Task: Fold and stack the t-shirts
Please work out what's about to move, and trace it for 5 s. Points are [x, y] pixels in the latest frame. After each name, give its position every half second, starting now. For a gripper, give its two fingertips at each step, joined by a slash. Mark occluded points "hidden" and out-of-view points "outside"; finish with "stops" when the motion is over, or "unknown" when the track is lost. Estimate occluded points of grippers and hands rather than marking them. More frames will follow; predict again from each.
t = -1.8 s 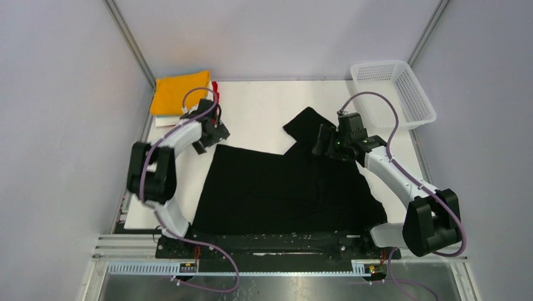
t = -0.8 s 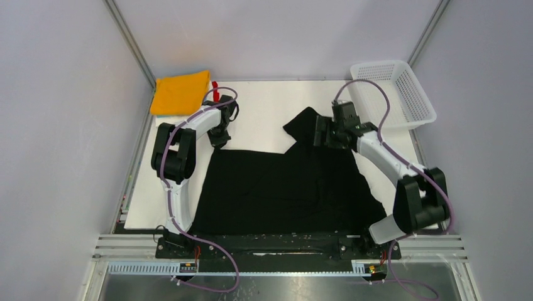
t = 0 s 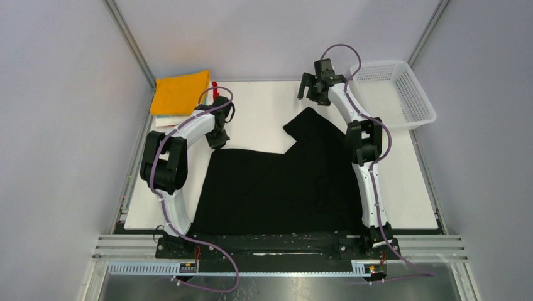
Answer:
black t-shirt: [292, 185] [292, 185] [292, 185] [292, 185] [292, 186] [290, 193] [290, 199] [292, 202] stops
robot's left gripper: [217, 149]/[218, 148] [219, 149]/[219, 148] [218, 148]/[219, 147] [217, 147]/[218, 147] [216, 146]/[217, 146] [213, 154]/[213, 154] [207, 162]/[208, 161] [205, 170]/[205, 170] [200, 186]/[204, 184] [196, 177]/[218, 163] [217, 184]/[238, 174]
robot's right gripper: [300, 99]/[318, 103] [295, 110]/[312, 116] [304, 121]/[313, 121] [308, 121]/[308, 121] [309, 118]/[309, 118] [319, 143]/[319, 143] [347, 169]/[347, 169] [355, 184]/[355, 184] [348, 213]/[363, 216] [337, 182]/[361, 186] [327, 167]/[348, 174]

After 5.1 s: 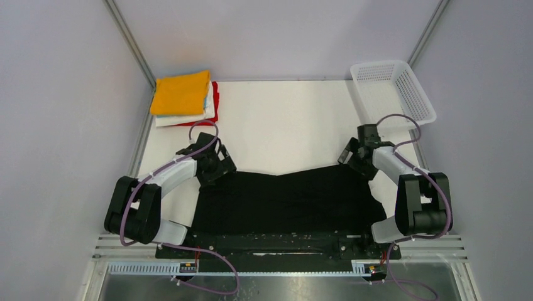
black t-shirt: [292, 203] [292, 203] [292, 202] [286, 196] [285, 180] [293, 168] [298, 166] [299, 166] [299, 165] [297, 165] [291, 165]
robot's left gripper: [214, 183]/[234, 171] [209, 184]/[229, 171] [215, 176]/[236, 164] [218, 185]/[239, 175] [231, 195]/[250, 183] [251, 195]/[270, 183] [273, 201]/[294, 191] [270, 205]/[292, 197] [230, 188]/[251, 177] [216, 183]/[236, 170] [229, 191]/[250, 181]
robot's right gripper: [342, 164]/[362, 176] [349, 157]/[366, 173] [327, 180]/[345, 191] [321, 190]/[340, 202] [311, 138]/[328, 149] [298, 108]/[313, 119] [287, 98]/[301, 109] [289, 94]/[304, 103] [307, 110]/[326, 115] [295, 114]/[313, 121] [276, 102]/[292, 108]

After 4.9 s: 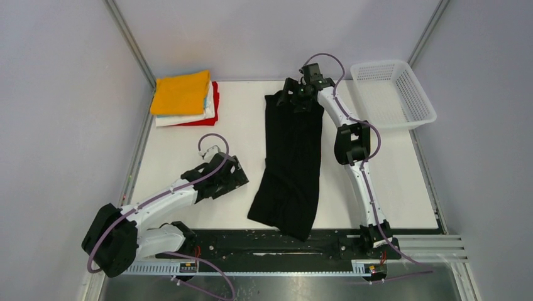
black t-shirt: [291, 165] [291, 165] [291, 165] [291, 165] [291, 166] [290, 170] [291, 179] [293, 175] [293, 160] [294, 150] [294, 147]
robot's left gripper: [226, 190]/[247, 179] [249, 201]/[265, 198] [254, 213]/[264, 212] [254, 218]/[260, 217] [258, 221]/[258, 221] [255, 226]/[255, 226] [253, 239]/[254, 239] [265, 224]/[265, 224] [265, 176]/[265, 176] [269, 151]/[270, 151] [265, 142]/[277, 138]
robot's right gripper: [277, 105]/[294, 111] [284, 102]/[302, 107] [308, 136]/[328, 142] [305, 196]/[324, 198] [299, 232]/[312, 233] [299, 237]/[299, 237] [312, 247]/[312, 248] [311, 240]/[311, 240] [309, 198]/[310, 199] [312, 170]/[313, 171] [309, 149]/[319, 157]

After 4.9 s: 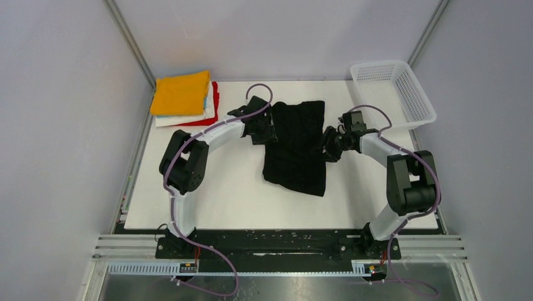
black t-shirt: [294, 147] [294, 147] [294, 147] [293, 150] [292, 154] [290, 164] [287, 166] [286, 155] [285, 145] [284, 138] [284, 137]
robot's left gripper: [266, 142]/[276, 139] [254, 156]/[270, 151] [269, 179]/[275, 177] [269, 184]/[272, 183] [265, 190]/[266, 189] [260, 201]/[261, 201] [257, 187]/[258, 187] [256, 146]/[257, 145] [257, 128]/[258, 127] [249, 122]/[264, 112] [262, 118]/[280, 110]
robot's right gripper: [310, 152]/[318, 158] [315, 148]/[328, 157] [314, 184]/[327, 191] [314, 193]/[319, 195] [318, 200]/[318, 200] [319, 208]/[319, 208] [320, 197]/[320, 197] [316, 154]/[316, 154] [311, 127]/[311, 127] [301, 108]/[314, 117] [297, 122]/[310, 130]

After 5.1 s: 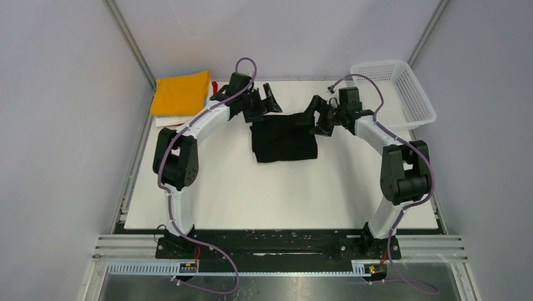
black t-shirt: [284, 137] [283, 140] [281, 157] [283, 165] [285, 163] [285, 163] [285, 163] [288, 156] [255, 137] [214, 105] [200, 88]
robot's left gripper: [262, 118]/[280, 110] [262, 123]/[279, 114] [255, 148]/[275, 141] [263, 163]/[282, 160] [269, 188]/[287, 184] [247, 171]/[268, 165] [247, 170]/[264, 162] [266, 156]/[267, 156] [237, 126]/[238, 126] [200, 84]/[201, 84] [187, 67]/[189, 67]
robot's right gripper: [296, 122]/[310, 131] [288, 142]/[300, 151] [287, 165]/[302, 172] [283, 131]/[296, 140] [279, 128]/[292, 139] [292, 117]/[308, 124] [317, 156]/[335, 163] [334, 156]/[354, 164] [337, 157]/[359, 164] stops

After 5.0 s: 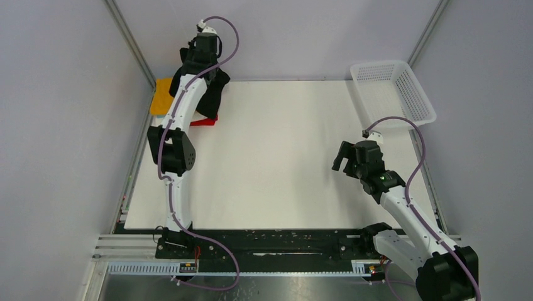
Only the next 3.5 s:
black t-shirt: [200, 86] [200, 84] [196, 77] [190, 80] [184, 89] [178, 91] stops
robot's left gripper: [184, 64]/[185, 64] [183, 62]/[184, 62] [180, 54]/[181, 55] [174, 59]/[175, 60] [160, 68]/[161, 68] [146, 79]/[163, 80] [154, 86]/[175, 81] [203, 114]/[227, 108]

